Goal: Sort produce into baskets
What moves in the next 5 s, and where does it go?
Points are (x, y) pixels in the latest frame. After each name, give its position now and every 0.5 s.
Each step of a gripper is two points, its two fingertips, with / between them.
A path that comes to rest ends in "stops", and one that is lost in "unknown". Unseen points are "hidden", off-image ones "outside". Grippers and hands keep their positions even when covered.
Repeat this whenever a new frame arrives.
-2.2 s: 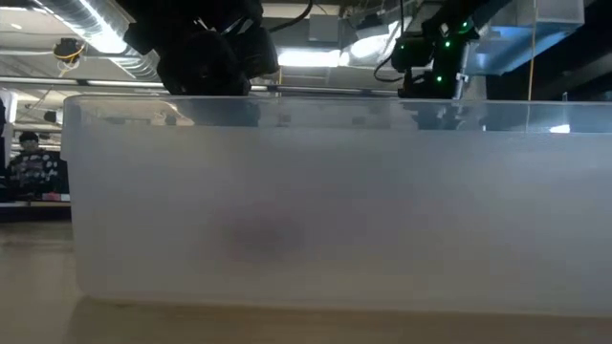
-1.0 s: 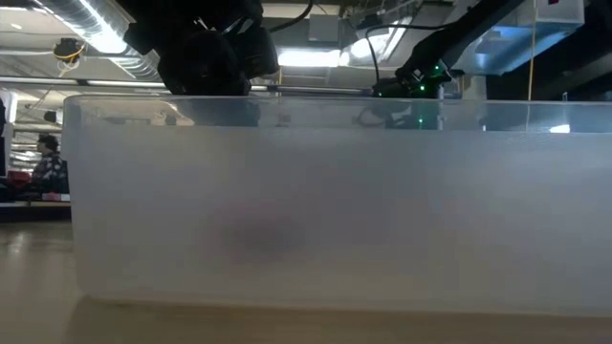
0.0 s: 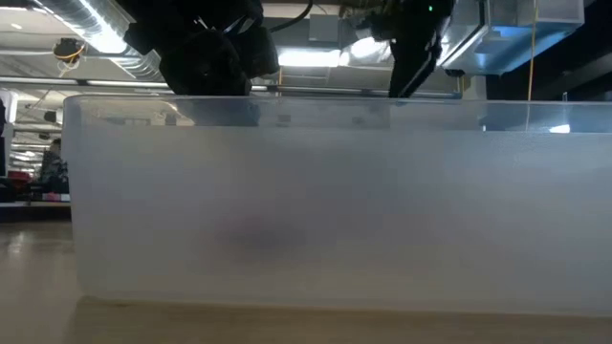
robot's left gripper: (272, 159)/(267, 152) (274, 151)/(270, 143) (267, 101)/(262, 88) stops
robot's right gripper: (393, 92)/(398, 100) (359, 105)/(357, 115) (352, 156)/(349, 162) (344, 213)/(341, 212) (340, 219)/(339, 218) (361, 142)/(360, 143) (410, 73)/(408, 76) (433, 167)/(430, 170) (459, 160)/(437, 177) (525, 101)/(499, 121) (603, 148)/(575, 151)

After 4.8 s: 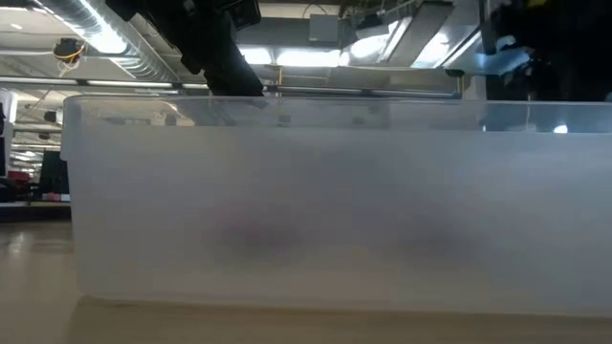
robot's left gripper: (265, 103)/(260, 90) (265, 103)/(260, 90) (265, 103)/(260, 90) (265, 103)/(260, 90) (263, 105)/(258, 92) (264, 104)/(258, 91) (264, 104)/(258, 91) (274, 95)/(269, 81) (295, 105)/(300, 97) (289, 152)/(304, 145) (291, 165)/(305, 162)
robot's right gripper: (574, 124)/(550, 132) outside outside outside (492, 117)/(492, 118) (426, 63)/(425, 65) (435, 161)/(434, 162) (482, 119)/(462, 147) (450, 121)/(437, 138) (436, 125)/(425, 137) (430, 126)/(421, 136)

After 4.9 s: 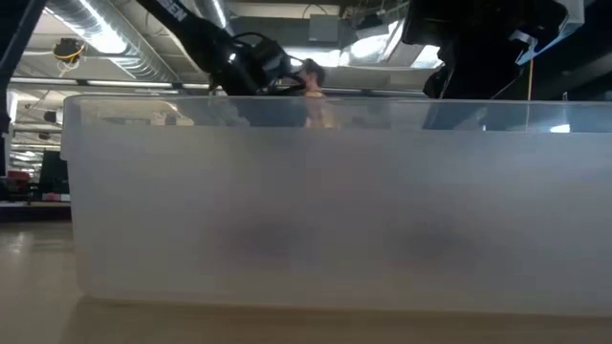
robot's left gripper: (291, 164)/(307, 161) (295, 181)/(307, 178) (293, 199)/(304, 199) (299, 208)/(306, 209) (300, 196)/(306, 197) (274, 132)/(280, 131) (233, 142)/(242, 141) (209, 177)/(219, 176) (206, 196)/(218, 195) stops
robot's right gripper: (431, 126)/(421, 136) (427, 127)/(418, 136) (421, 126)/(414, 134) stops

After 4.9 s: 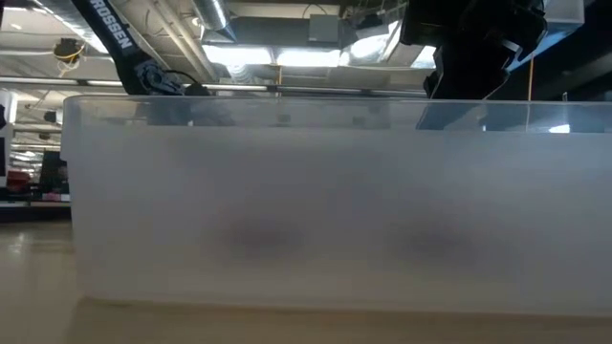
robot's left gripper: (203, 198)/(218, 197) (211, 161)/(227, 158) (266, 122)/(276, 111) (303, 125)/(314, 114) (326, 148)/(339, 139) (315, 196)/(330, 193) (312, 185)/(324, 181) (289, 121)/(298, 114) (270, 138)/(277, 129) (278, 129)/(284, 117) (279, 129)/(285, 116)
robot's right gripper: (420, 128)/(415, 135) (420, 128)/(415, 135) (420, 128)/(414, 135) (416, 126)/(409, 132) (421, 131)/(414, 135) (423, 132)/(415, 136) (419, 132)/(413, 135) (375, 138)/(382, 138) (343, 151)/(354, 153) (328, 185)/(355, 189) (324, 208)/(350, 211)

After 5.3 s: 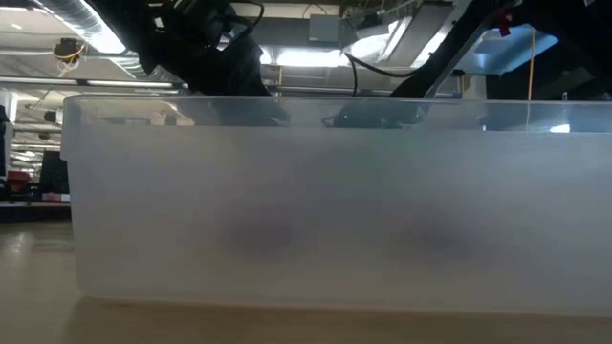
robot's right gripper: (331, 212)/(351, 213) (339, 215)/(347, 215) (343, 209)/(343, 209) (336, 154)/(336, 154) (340, 119)/(340, 119) (376, 106)/(375, 106) (407, 158)/(406, 159) (415, 158)/(402, 167) (381, 98)/(371, 103) (354, 124)/(353, 123) (353, 138)/(356, 135)

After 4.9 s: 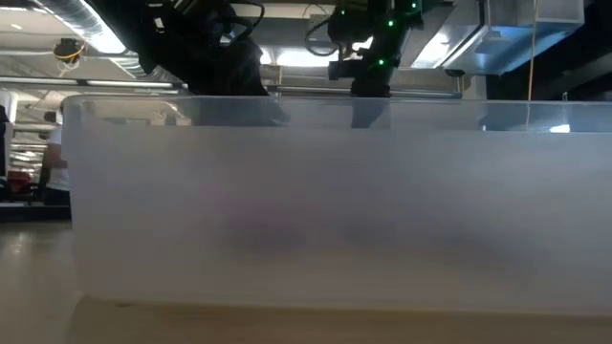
robot's right gripper: (353, 135)/(356, 132) (338, 160)/(342, 151) (336, 181)/(338, 171) (328, 187)/(331, 179) (329, 204)/(332, 195) (328, 203)/(330, 197) (345, 158)/(347, 156) (396, 132)/(398, 129) (451, 170)/(459, 166) (457, 188)/(467, 185) (455, 203)/(464, 200)

